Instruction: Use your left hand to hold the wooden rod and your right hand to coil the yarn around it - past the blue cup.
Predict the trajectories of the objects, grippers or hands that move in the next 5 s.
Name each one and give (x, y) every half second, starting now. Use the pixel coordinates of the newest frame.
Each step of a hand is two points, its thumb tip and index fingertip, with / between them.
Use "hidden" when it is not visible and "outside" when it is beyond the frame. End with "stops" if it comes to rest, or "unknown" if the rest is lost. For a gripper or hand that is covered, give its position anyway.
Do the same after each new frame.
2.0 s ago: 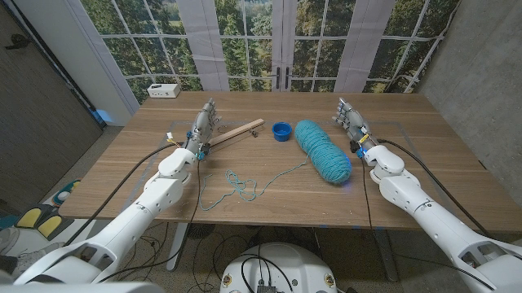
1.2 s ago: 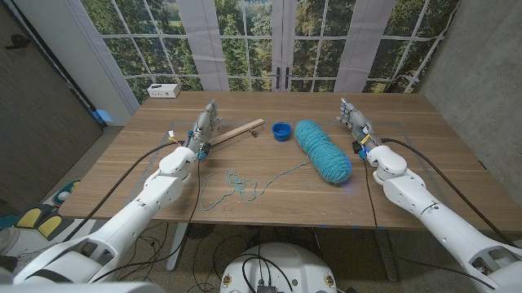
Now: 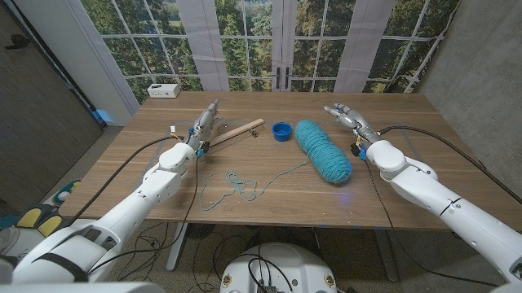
right robot hand: (325, 107)/(335, 105) (321, 112)/(333, 107) (316, 117)/(330, 108) (315, 124)/(330, 111) (316, 132)/(334, 117) (317, 139)/(339, 122) (316, 145)/(340, 128) (314, 153)/(339, 134) (311, 160)/(336, 141) (312, 163)/(334, 142) (325, 160)/(337, 141)

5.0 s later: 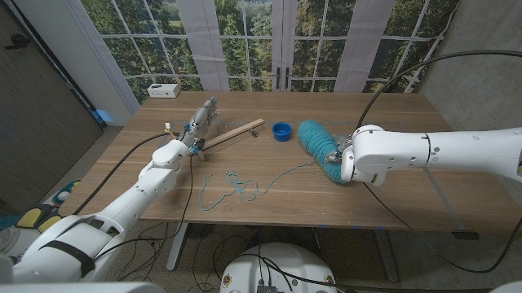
teal yarn skein: (325, 152) (327, 153) (326, 148) (334, 139) (346, 116) (359, 95) (369, 85) (373, 84) (375, 85) (378, 85) (381, 85)
left robot hand: (219, 113)/(214, 96) (219, 112)/(215, 95) (215, 114)/(216, 98) (211, 118)/(214, 107) (216, 119)/(203, 113) (214, 123)/(200, 116) (212, 127)/(199, 123) (210, 138)/(197, 130) (210, 143)/(195, 137) (207, 147)/(195, 140) (204, 148)/(196, 141)
right robot hand: (325, 160)/(337, 141) (327, 162)/(339, 141) (326, 158)/(338, 135) (334, 156)/(347, 132) (344, 142)/(360, 117) (357, 129)/(377, 104) (364, 123)/(389, 98) (367, 121)/(392, 97) (369, 122)/(396, 98) (371, 122)/(398, 99) (372, 123)/(401, 100)

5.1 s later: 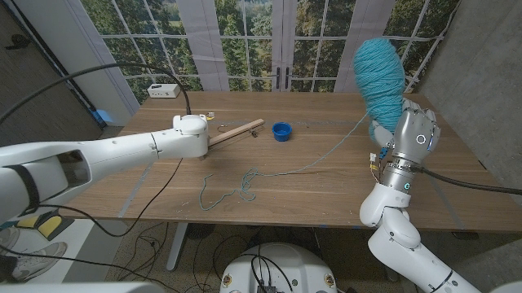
teal yarn skein: (382, 85) (383, 86) (381, 87) (380, 86) (373, 84) (364, 80) (347, 71) (326, 58) (304, 46) (281, 36) (274, 28)
wooden hanger with metal clips: (227, 138) (226, 136) (220, 133) (221, 132) (225, 120) (231, 105) (239, 97) (248, 93) (257, 90) (264, 90) (269, 91)
left robot hand: (204, 148)/(196, 141) (202, 146)/(196, 140) (198, 147)/(192, 139) (198, 144)/(193, 134) (201, 131)/(197, 120) (204, 116)/(201, 104) (209, 108)/(208, 93) (214, 104)/(216, 88) (220, 101)/(224, 83) (228, 100)/(232, 81) (231, 99)/(235, 82)
right robot hand: (373, 123)/(401, 100) (374, 123)/(402, 101) (372, 124)/(400, 102) (371, 123)/(399, 101) (365, 120)/(391, 96) (358, 117)/(382, 91) (347, 109)/(367, 80) (332, 97)/(347, 65) (318, 86)/(327, 50) (303, 74)/(308, 35) (298, 65)/(299, 25)

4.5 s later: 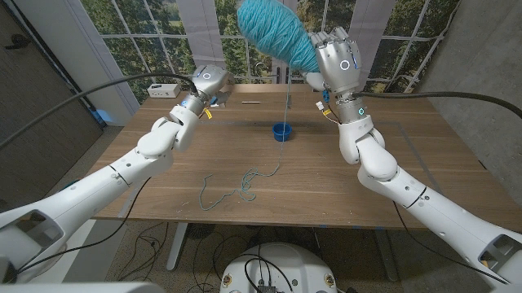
teal yarn skein: (281, 36) (274, 28) (266, 21) (276, 15) (292, 17) (310, 29) (321, 50) (321, 69) (320, 85) (321, 97) (326, 105)
wooden hanger with metal clips: (264, 90) (269, 91) (273, 92) (273, 94) (270, 93) (267, 87) (263, 79) (263, 73) (266, 72) (264, 63) (260, 56)
left robot hand: (228, 100)/(232, 81) (231, 99)/(235, 82) (234, 97)/(238, 82) (233, 98)/(237, 83) (230, 98)/(232, 83) (227, 96)/(228, 82) (226, 91)/(226, 78) (228, 84)/(228, 70) (229, 81)/(230, 67) (227, 71)/(228, 57) (223, 64)/(225, 50)
right robot hand: (303, 74)/(308, 35) (298, 65)/(299, 25) (292, 56)/(290, 16) (297, 47)/(296, 8) (308, 46)/(310, 9) (323, 54)/(326, 22) (332, 71)/(334, 44) (331, 89)/(334, 64) (329, 103)/(330, 79) (329, 116)/(334, 92) (335, 126)/(341, 102)

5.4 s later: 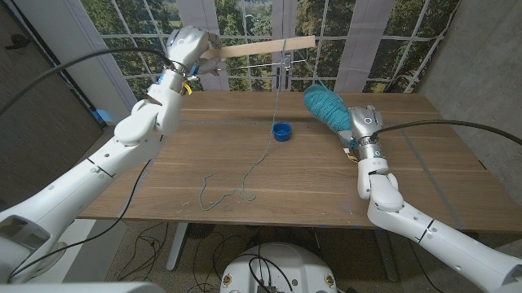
teal yarn skein: (331, 111) (331, 111) (328, 111) (312, 112) (290, 118) (272, 112) (259, 101) (247, 89) (240, 71) (234, 51) (237, 25)
wooden hanger with metal clips: (256, 51) (256, 47) (256, 46) (260, 40) (267, 39) (269, 43) (272, 48) (275, 52) (277, 56) (277, 60) (277, 66)
left robot hand: (220, 59)/(222, 45) (220, 55)/(222, 41) (220, 52)/(222, 38) (223, 47)/(225, 33) (230, 46)/(231, 33) (234, 49)/(236, 35) (238, 53)/(240, 39) (241, 58)/(243, 43) (242, 61)/(245, 47) (242, 65)/(245, 51) (242, 70)/(246, 56)
right robot hand: (339, 133)/(347, 110) (338, 137)/(348, 114) (336, 138)/(347, 114) (325, 142)/(332, 112) (310, 146)/(313, 115) (302, 142)/(297, 105) (296, 131)/(284, 91) (290, 117)/(272, 75) (285, 99)/(266, 54) (285, 84)/(263, 35) (283, 61)/(266, 8)

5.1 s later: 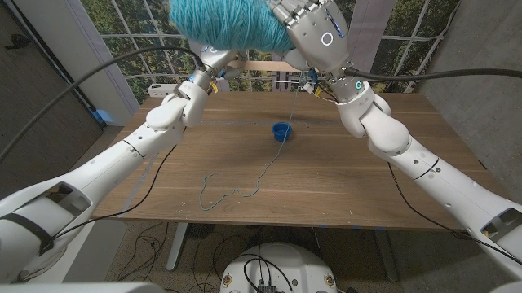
teal yarn skein: (238, 20) (260, 3) (290, 1) hidden (320, 1) (329, 6) (332, 23) (332, 47) (330, 70) (328, 89) (328, 101)
wooden hanger with metal clips: (277, 68) (277, 71) (276, 76) (275, 78) (274, 69) (268, 59) (263, 48) (259, 39) (263, 40) (262, 35) (260, 31)
left robot hand: (242, 71)/(246, 57) (242, 74)/(246, 61) (241, 79)/(244, 66) (240, 81)/(242, 67) (237, 75)/(240, 61) (231, 70)/(229, 56) (227, 65)/(223, 50) (224, 58)/(219, 43) (225, 54)/(220, 39) (224, 48)/(221, 34) (223, 42)/(219, 28)
right robot hand: (283, 55)/(267, 2) (291, 30)/(284, 0) (302, 9)/(303, 0) (312, 1)/(316, 0) (321, 3)/(329, 0) (335, 21)/(346, 1) (341, 44)/(352, 16) (341, 69)/(351, 41) (341, 89)/(349, 64) (338, 107)/(347, 82) (338, 119)/(346, 94)

